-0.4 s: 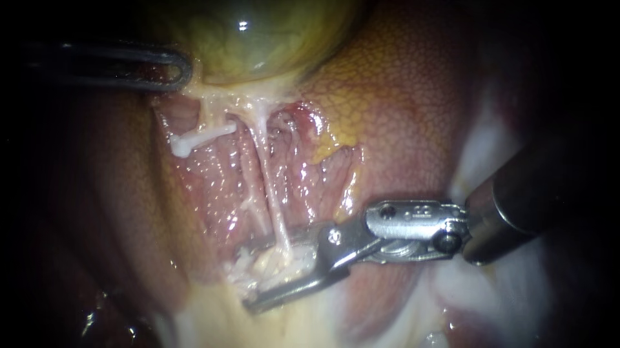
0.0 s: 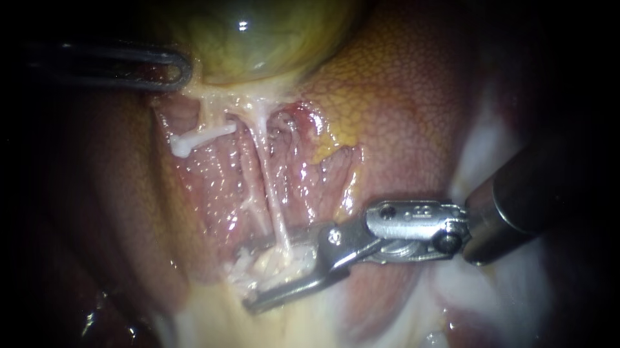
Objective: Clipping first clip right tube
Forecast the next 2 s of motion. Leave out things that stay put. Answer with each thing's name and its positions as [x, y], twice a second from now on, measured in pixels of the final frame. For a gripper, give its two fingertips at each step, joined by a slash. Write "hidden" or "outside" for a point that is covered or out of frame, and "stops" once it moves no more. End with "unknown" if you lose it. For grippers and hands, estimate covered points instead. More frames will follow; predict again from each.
white surgical clip: [274, 268] [272, 259] [273, 259] [270, 251] [266, 243]
right gripper: [248, 307]/[237, 250] [243, 297]/[234, 242] [251, 304]/[230, 246] [238, 284]/[224, 247] [226, 264]/[219, 248]

